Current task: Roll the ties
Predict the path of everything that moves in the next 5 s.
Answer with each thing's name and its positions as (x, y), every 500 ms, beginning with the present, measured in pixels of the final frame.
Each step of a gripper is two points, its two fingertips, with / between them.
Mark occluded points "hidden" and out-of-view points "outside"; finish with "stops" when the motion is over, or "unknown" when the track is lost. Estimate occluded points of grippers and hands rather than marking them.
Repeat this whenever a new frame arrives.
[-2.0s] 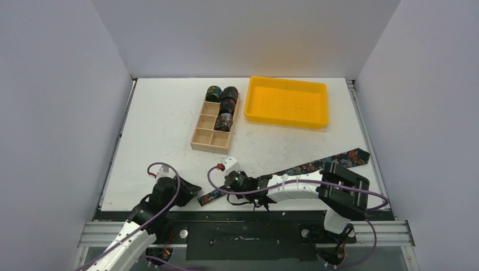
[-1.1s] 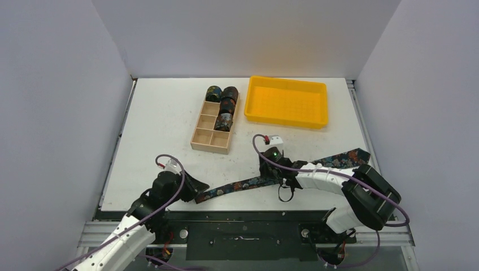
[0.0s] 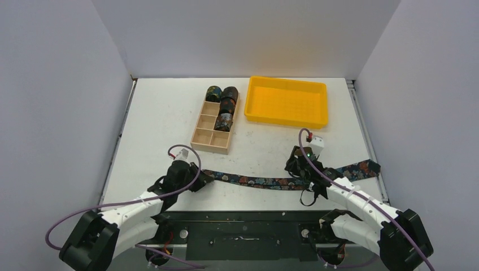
dark floral tie: (296, 183) (296, 183) (296, 183) (296, 183) (296, 183) (296, 183) (295, 182) (293, 180) (287, 177) (285, 172) (284, 171)
robot's left gripper: (212, 179)/(213, 178) (211, 176)/(212, 175) (210, 181)/(211, 180) (210, 181)/(211, 181) (210, 182)/(211, 181) (209, 181)/(210, 180) (217, 167)/(217, 167) (207, 173)/(208, 172) (195, 172)/(196, 172) stops
robot's right gripper: (287, 163)/(297, 166) (288, 171)/(298, 173) (293, 180)/(298, 182) (296, 180)/(298, 180) (296, 183)/(298, 183) (293, 174)/(307, 180) (295, 163)/(309, 170) (301, 162)/(314, 170) (321, 169)/(327, 175) (329, 168)/(331, 170) (322, 154)/(331, 163)

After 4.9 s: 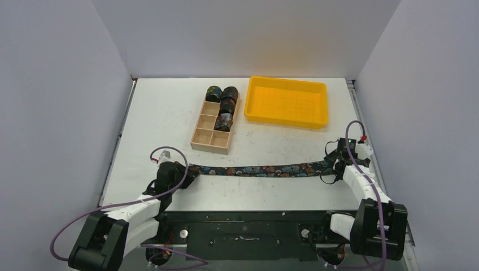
robot's left gripper: (197, 173)/(198, 172) (189, 169)/(193, 164) (175, 172)/(191, 158) (178, 173)/(188, 163) (182, 170)/(189, 165) (186, 166)/(191, 163) (191, 169)/(192, 168) (185, 175)/(191, 167) stops
robot's right gripper: (329, 161)/(337, 171) (260, 154)/(268, 155) (214, 166)/(216, 166) (209, 169)/(211, 169) (203, 172)/(205, 172) (204, 172)/(206, 172) (205, 173)/(207, 173) (208, 173)/(210, 172) (208, 174)/(213, 172) (213, 167)/(217, 166) (213, 165)/(219, 163)

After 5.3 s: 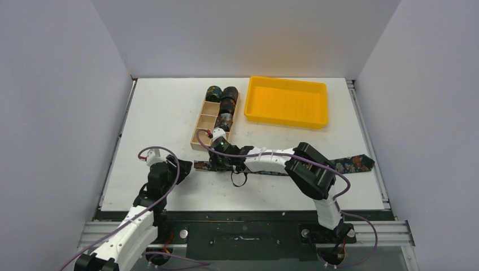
dark floral tie: (289, 170) (298, 173) (308, 177) stops
robot's left gripper: (184, 168)/(190, 162) (196, 175)/(203, 171) (213, 185)/(226, 182) (221, 189)/(224, 188) (220, 190)/(221, 189) (218, 188)/(222, 186) (217, 189)/(221, 187) (221, 188)/(224, 186) (221, 189)/(224, 188) (222, 192)/(222, 191) (220, 191)/(220, 191)
robot's right gripper: (212, 165)/(217, 163) (235, 185)/(240, 182) (239, 177)/(248, 172) (243, 182)/(251, 177) (238, 189)/(246, 183) (241, 187)/(245, 184) (242, 185)/(244, 183) (242, 185)/(244, 183) (242, 184)/(244, 183) (234, 183)/(247, 176) (230, 184)/(233, 182)

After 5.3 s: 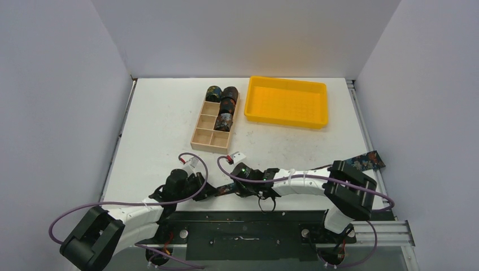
dark floral tie: (306, 177) (306, 177) (306, 177) (306, 177) (306, 177) (306, 177) (306, 177) (302, 177) (295, 179) (288, 180) (291, 179)
robot's left gripper: (217, 191)/(218, 191) (217, 190)/(218, 190) (217, 190)/(218, 190) (217, 190)/(218, 190) (217, 190)/(218, 190) (217, 190)/(218, 190) (217, 190)/(218, 190) (214, 191)/(214, 191) (207, 179)/(208, 179) stops
robot's right gripper: (237, 190)/(240, 189) (223, 183)/(225, 182) (227, 191)/(229, 190) (236, 185)/(242, 181) (241, 186)/(243, 185) (241, 188)/(248, 183) (232, 180)/(235, 179) (232, 188)/(234, 186) (214, 185)/(216, 184) (203, 182)/(205, 181) (208, 181)/(211, 180)

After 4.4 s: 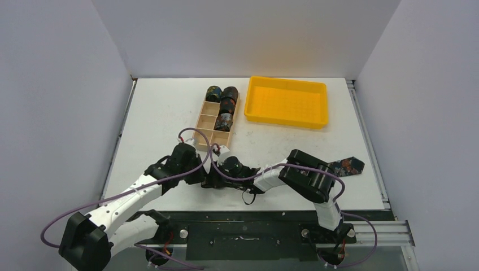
robot's left gripper: (208, 178)/(209, 178) (207, 176)/(208, 176) (201, 174)/(202, 174) (205, 173)/(206, 173) (204, 173)/(205, 173) (203, 170)/(204, 170) (215, 173)/(217, 173) (215, 175)/(224, 176) (209, 163)/(222, 162) (185, 174)/(199, 162) (189, 174)/(203, 163)
robot's right gripper: (204, 182)/(205, 181) (207, 181)/(210, 180) (213, 179)/(217, 178) (203, 179)/(204, 179) (210, 181)/(212, 179) (223, 169)/(226, 167) (243, 171)/(247, 169) (246, 173)/(251, 172) (241, 172)/(252, 168) (226, 170)/(234, 167) (220, 167)/(228, 164)

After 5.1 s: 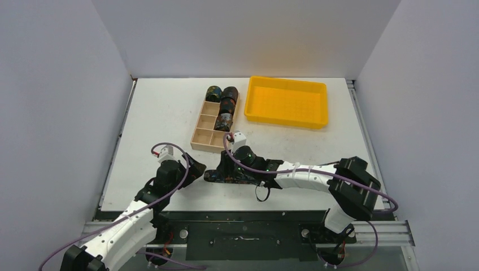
robot's left gripper: (190, 175)/(204, 166) (194, 176)/(208, 168) (198, 175)/(211, 169) (206, 175)/(215, 170) (212, 175)/(215, 173) (214, 174)/(215, 173) (211, 174)/(212, 173) (207, 175)/(208, 174) (206, 172)/(208, 172) (212, 172)/(214, 172) (212, 171)/(214, 171)
robot's right gripper: (218, 168)/(225, 165) (217, 171)/(224, 168) (221, 175)/(228, 173) (224, 176)/(230, 173) (225, 175)/(231, 173) (225, 175)/(232, 172) (221, 175)/(227, 172) (218, 175)/(221, 174) (215, 175)/(217, 174) stops

